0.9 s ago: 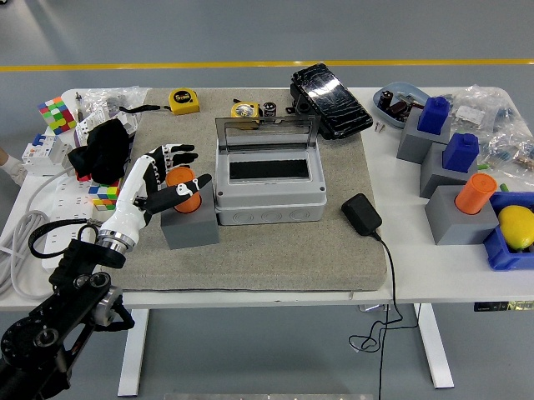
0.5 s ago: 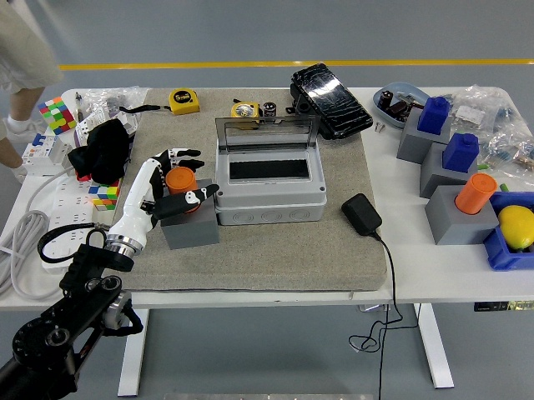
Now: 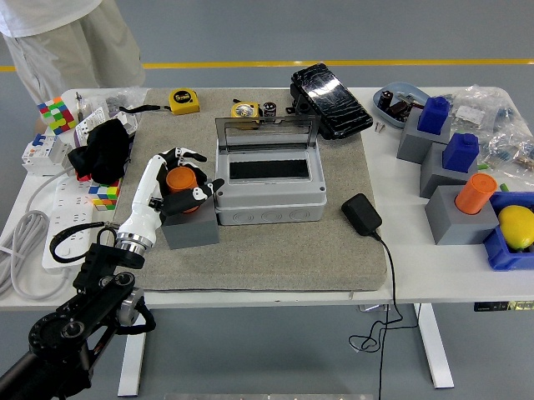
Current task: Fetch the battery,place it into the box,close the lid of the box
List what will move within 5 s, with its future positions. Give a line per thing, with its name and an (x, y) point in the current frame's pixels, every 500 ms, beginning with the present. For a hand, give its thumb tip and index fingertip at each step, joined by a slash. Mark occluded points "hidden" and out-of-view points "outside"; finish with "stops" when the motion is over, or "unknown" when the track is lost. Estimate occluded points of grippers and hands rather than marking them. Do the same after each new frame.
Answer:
orange cylindrical battery: (184, 190) (186, 191) (193, 178) (259, 156) (296, 165) (279, 163) (277, 167) (280, 170) stops
transparent box lid: (268, 132) (268, 132) (269, 132) (268, 132) (268, 132) (268, 132) (268, 131) (268, 132) (268, 132) (268, 137) (270, 152)
white and black robot hand: (223, 182)/(206, 159) (219, 168)/(204, 170) (228, 153)/(211, 162) (293, 171)/(284, 148) (327, 192)/(324, 161) (310, 187)/(309, 157) (307, 186)/(316, 143) (319, 174)/(333, 123) (305, 157)/(315, 107) (309, 169)/(315, 117) (313, 199)/(319, 147)
human hand on the left: outside (63, 68)/(58, 78) (105, 71)/(103, 81) (157, 47)/(154, 54) (152, 53)/(149, 62) (149, 57)/(145, 66) (149, 60)/(145, 69) (150, 61)/(146, 70) (151, 61)/(147, 70) (149, 62)/(146, 71) (151, 57)/(147, 65)
human hand on the right: outside (226, 8)/(229, 16) (267, 33)/(277, 45) (249, 103)/(258, 117) (255, 115)/(264, 136) stops

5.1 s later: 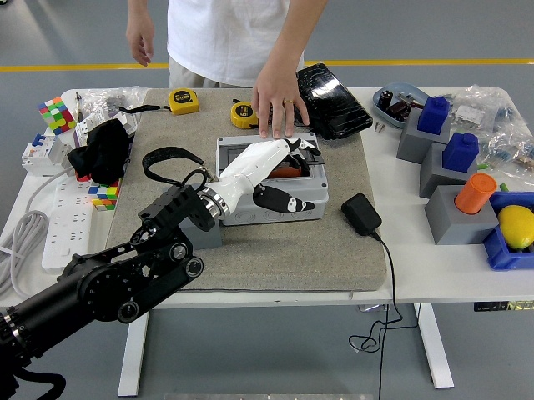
white and black robot hand: (314, 206)/(320, 153) (307, 188)/(302, 134) (224, 125)/(204, 94) (175, 112)/(155, 91) (154, 113)/(133, 94) (153, 127)/(133, 107) (147, 153)/(128, 137) (145, 160)/(128, 144) (147, 159)/(128, 143) (145, 155)/(127, 140) (143, 152)/(125, 137)
human hand on the left: (151, 56)/(148, 64) (154, 14)/(149, 19) (23, 29)/(10, 41) outside outside outside outside outside outside outside outside

